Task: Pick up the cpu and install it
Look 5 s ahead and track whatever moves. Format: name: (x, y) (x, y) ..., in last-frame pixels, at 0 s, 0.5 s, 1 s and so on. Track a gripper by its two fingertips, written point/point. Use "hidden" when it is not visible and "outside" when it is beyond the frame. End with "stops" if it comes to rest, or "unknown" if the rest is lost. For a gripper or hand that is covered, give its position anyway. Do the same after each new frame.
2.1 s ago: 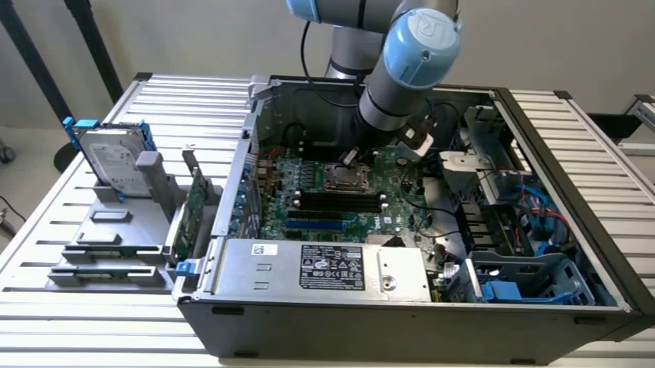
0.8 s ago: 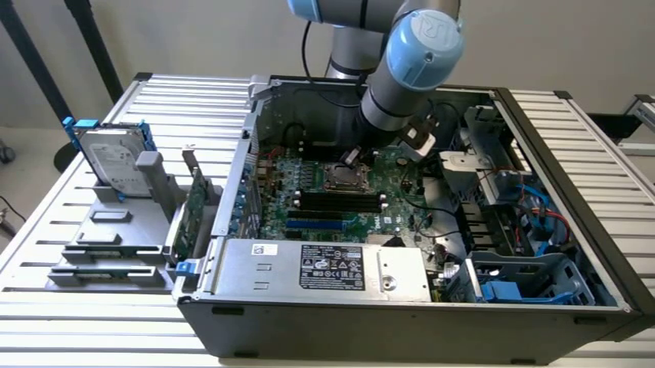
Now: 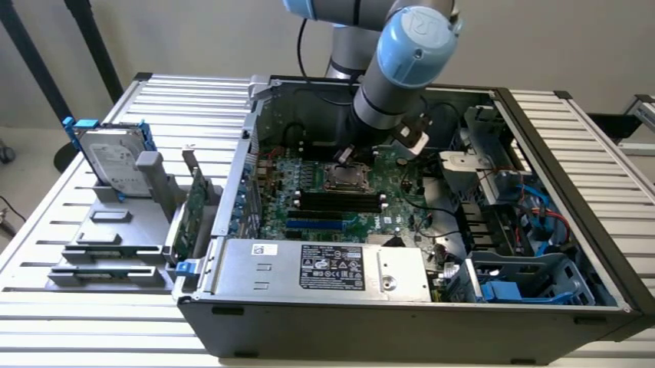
gripper: (350, 161)/(350, 161) (344, 161)/(344, 161) (340, 161)/(340, 161) (337, 161)/(338, 160) (334, 159)/(334, 159) stops

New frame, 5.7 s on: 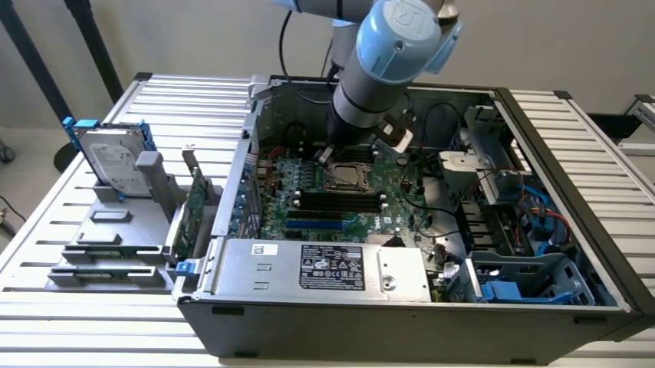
gripper: (331, 159)/(331, 159) (330, 163)/(330, 162) (329, 162)/(329, 162) (330, 163)/(330, 162) (331, 165)/(331, 164) (331, 166)/(332, 165) (332, 170)/(332, 170) (332, 173)/(332, 173) (330, 177)/(330, 176) (328, 176)/(328, 175) (324, 179)/(324, 178)

